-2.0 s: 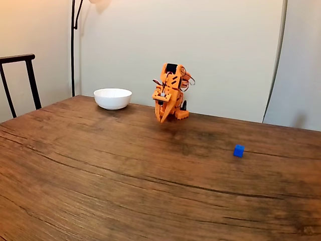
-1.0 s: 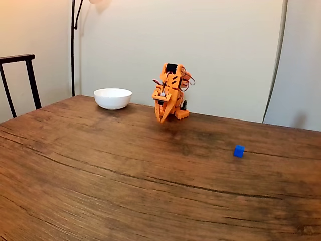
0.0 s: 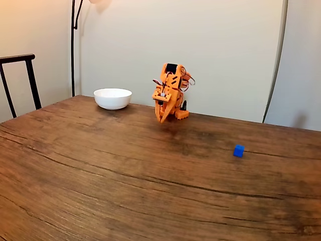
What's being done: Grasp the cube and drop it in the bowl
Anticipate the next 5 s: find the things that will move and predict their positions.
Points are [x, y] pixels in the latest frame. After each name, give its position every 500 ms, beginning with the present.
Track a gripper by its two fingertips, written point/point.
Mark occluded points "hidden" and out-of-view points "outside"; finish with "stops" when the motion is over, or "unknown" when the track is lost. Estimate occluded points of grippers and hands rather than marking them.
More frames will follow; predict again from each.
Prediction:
gripper: [159, 119]/[159, 119] [159, 119]/[159, 119] [159, 119]/[159, 119] [164, 119]/[164, 119] [178, 112]/[178, 112] [198, 79]/[198, 79] [211, 71]/[211, 71] [226, 79]/[226, 79] [242, 103]/[242, 103] [250, 120]/[241, 122] [256, 126]/[235, 132]

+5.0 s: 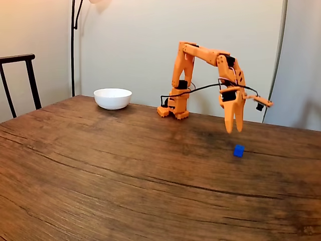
blue cube: [239, 151] [239, 151] [239, 151] [239, 151] [239, 151] [239, 151] [239, 151] [238, 151] [240, 144] [230, 123] [216, 105]
gripper: [256, 126]/[235, 132] [254, 134]/[230, 141] [252, 139]/[229, 145] [255, 145]/[232, 152] [257, 147]/[242, 151] [256, 150]/[242, 155] [257, 151]/[249, 154] [256, 152]/[250, 154] [257, 146]/[251, 147] [246, 124]/[238, 125] [233, 105]/[225, 105]

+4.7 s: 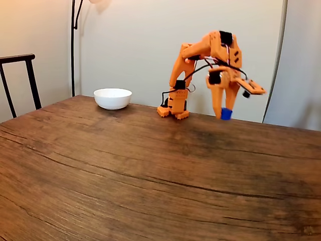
blue cube: [226, 114] [209, 100] [182, 81] [153, 60] [142, 64] [132, 56] [122, 71] [120, 77] [117, 96] hidden hidden
gripper: [239, 115]/[231, 116] [223, 103]/[215, 103] [162, 66]/[156, 67] [152, 57]/[148, 59] [138, 58]/[137, 60] [125, 48]/[126, 50] [115, 63]/[118, 65] [114, 69]/[117, 71] [109, 75]/[115, 79] [103, 67]/[104, 68] [114, 66]/[114, 66]

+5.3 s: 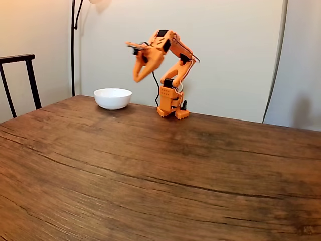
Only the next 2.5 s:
gripper: [131, 71]/[131, 71] [157, 65]/[157, 65] [161, 85]/[161, 85] [162, 102]/[162, 102] [163, 118]/[163, 118] [156, 118]/[156, 118]

